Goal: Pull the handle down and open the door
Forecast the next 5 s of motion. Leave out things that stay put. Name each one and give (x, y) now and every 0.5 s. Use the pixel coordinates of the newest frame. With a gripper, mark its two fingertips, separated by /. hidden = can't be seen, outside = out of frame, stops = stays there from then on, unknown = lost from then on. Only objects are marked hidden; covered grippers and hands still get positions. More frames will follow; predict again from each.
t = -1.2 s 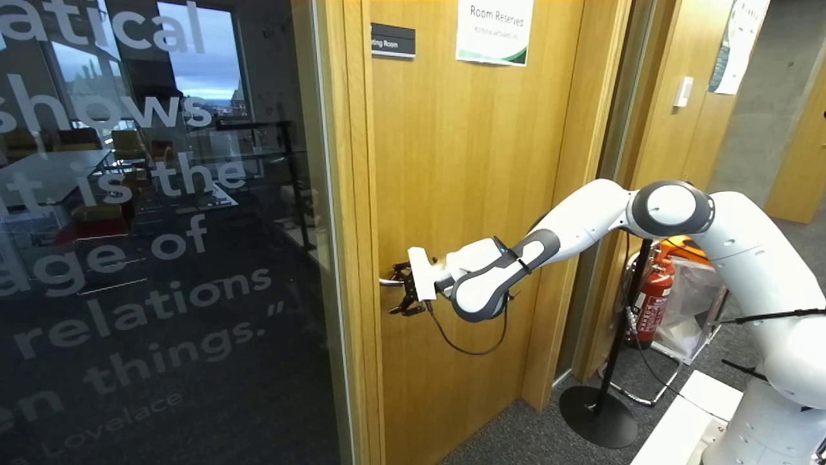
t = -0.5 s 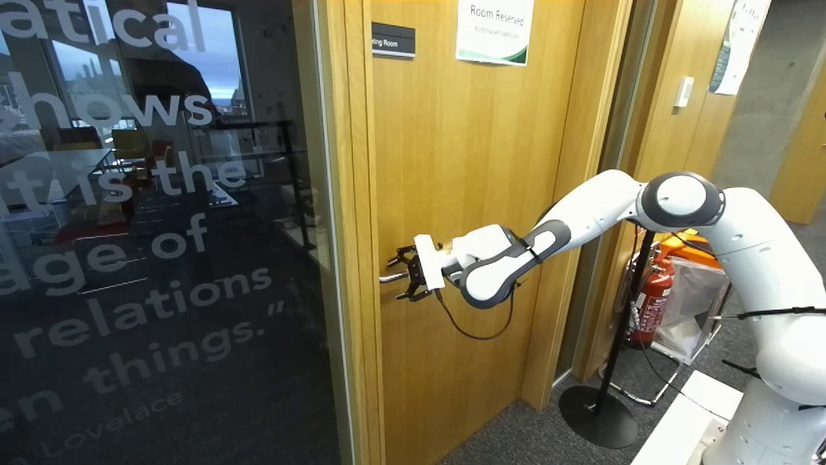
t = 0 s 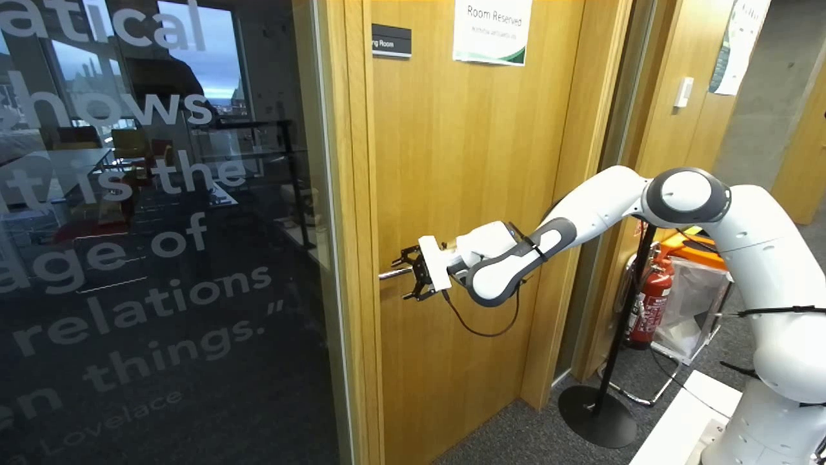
gripper: (402, 296)/(393, 267) (400, 299)/(388, 271) (398, 295)/(385, 268) (398, 295)/(385, 267) (407, 279)/(393, 255) (412, 244)/(395, 219) (407, 267)/(387, 243) (409, 268)/(389, 244) (424, 255)/(406, 234) (423, 244)/(404, 224) (410, 253)/(391, 235)

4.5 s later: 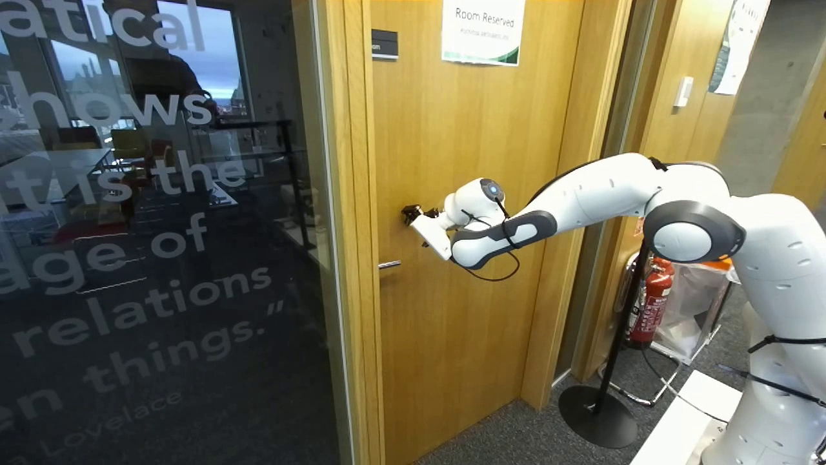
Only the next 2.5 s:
gripper: (422, 243)/(404, 224) (410, 254)/(391, 237) (405, 260)/(386, 243) (410, 261)/(390, 245) (384, 252)/(367, 231) (390, 241)/(372, 218)

